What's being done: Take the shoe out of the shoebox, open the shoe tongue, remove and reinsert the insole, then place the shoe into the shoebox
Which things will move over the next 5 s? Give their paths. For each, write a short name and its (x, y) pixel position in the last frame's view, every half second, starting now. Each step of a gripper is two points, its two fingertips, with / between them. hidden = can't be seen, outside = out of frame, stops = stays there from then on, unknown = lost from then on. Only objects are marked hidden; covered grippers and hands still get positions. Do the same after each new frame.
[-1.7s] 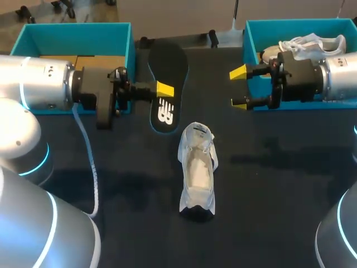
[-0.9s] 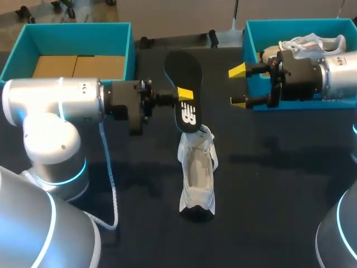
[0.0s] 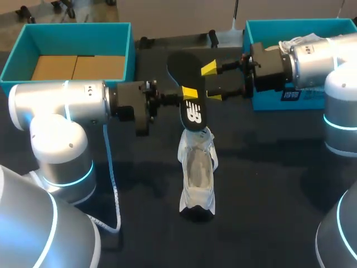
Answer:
black insole with white logo: (189, 90) (189, 90) (189, 90) (189, 90) (189, 88) (191, 93) (193, 103) (193, 111) (194, 114) stops
robot's left gripper: (197, 95)/(197, 96) (197, 95)/(196, 96) (197, 95)/(197, 96) (197, 95)/(197, 96) (197, 95)/(197, 96) (188, 90)/(184, 102) (164, 82)/(155, 103) (161, 69)/(148, 93) (178, 57)/(155, 81) (203, 58)/(172, 76) (204, 59)/(167, 66)
robot's right gripper: (201, 74)/(206, 93) (194, 77)/(198, 90) (191, 80)/(194, 89) (188, 81)/(190, 87) (187, 83)/(187, 85) (189, 88)/(189, 89) (190, 99)/(191, 100) (191, 109)/(192, 110) stops

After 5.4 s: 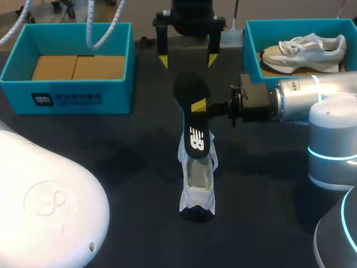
robot's left gripper: (205, 63)/(168, 65) (201, 70)/(165, 80) (191, 68)/(159, 88) (175, 77)/(150, 100) (165, 88)/(147, 113) (158, 90)/(153, 116) (169, 87)/(172, 111) (182, 92)/(184, 104) (190, 93)/(191, 103) (193, 95)/(193, 101) (193, 96)/(193, 100)

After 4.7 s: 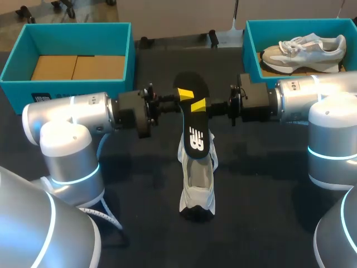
black insole with white logo: (194, 114) (194, 114) (192, 114) (179, 125) (165, 135) (160, 144) (153, 147) (143, 160) (143, 169) (149, 177) (155, 185)
robot's left gripper: (193, 96)/(193, 100) (193, 97)/(193, 101) (192, 99)/(192, 101) (180, 106)/(180, 108) (166, 121)/(166, 123) (167, 129)/(167, 131) (159, 132)/(159, 134) (154, 145)/(154, 147) (154, 153)/(154, 155) (168, 166)/(168, 168) (171, 173)/(171, 175)
robot's right gripper: (191, 110)/(192, 111) (191, 110)/(192, 111) (191, 108)/(192, 113) (207, 104)/(211, 115) (213, 115)/(221, 114) (213, 123)/(223, 109) (215, 141)/(219, 114) (215, 158)/(216, 128) (214, 166)/(213, 137) (226, 176)/(226, 147) (227, 185)/(228, 157)

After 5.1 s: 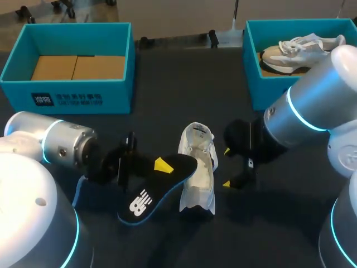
black insole with white logo: (157, 186) (159, 189) (160, 190) (160, 196) (167, 195) (175, 194) (181, 193) (185, 189) (188, 186) (190, 182) (193, 178)
robot's left gripper: (171, 173)/(171, 175) (174, 177)/(174, 179) (177, 180)/(176, 183) (177, 186)/(177, 188) (186, 184)/(186, 186) (187, 183)/(187, 185) (192, 184)/(192, 186) (196, 182)/(196, 184) (194, 179)/(194, 181) stops
robot's right gripper: (227, 186)/(228, 157) (225, 195)/(226, 167) (219, 193)/(219, 166) (216, 192)/(216, 166) stops

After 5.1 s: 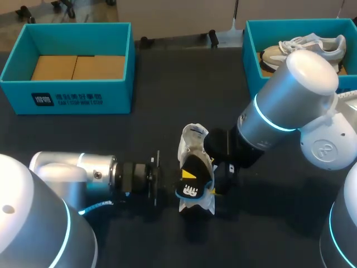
black insole with white logo: (194, 178) (195, 180) (196, 183) (198, 178) (197, 173) (197, 170) (198, 172) (198, 172) (197, 169) (195, 167) (197, 169)
robot's left gripper: (195, 179)/(195, 181) (195, 178)/(195, 180) (195, 173)/(194, 181) (197, 175)/(196, 183) (196, 178)/(196, 180) (195, 175)/(195, 176) (196, 170)/(195, 178) (200, 172)/(197, 183) (201, 177)/(200, 179) (195, 174)/(195, 176) (198, 167)/(195, 178)

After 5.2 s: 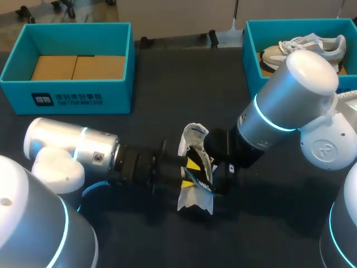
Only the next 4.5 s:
robot's left gripper: (199, 170)/(196, 181) (203, 177)/(203, 180) (197, 174)/(196, 175) (201, 174)/(199, 181) (204, 171)/(202, 180) (201, 168)/(199, 179) (202, 171)/(199, 183) (211, 178)/(209, 182) (202, 179)/(201, 181) (202, 176)/(201, 177)

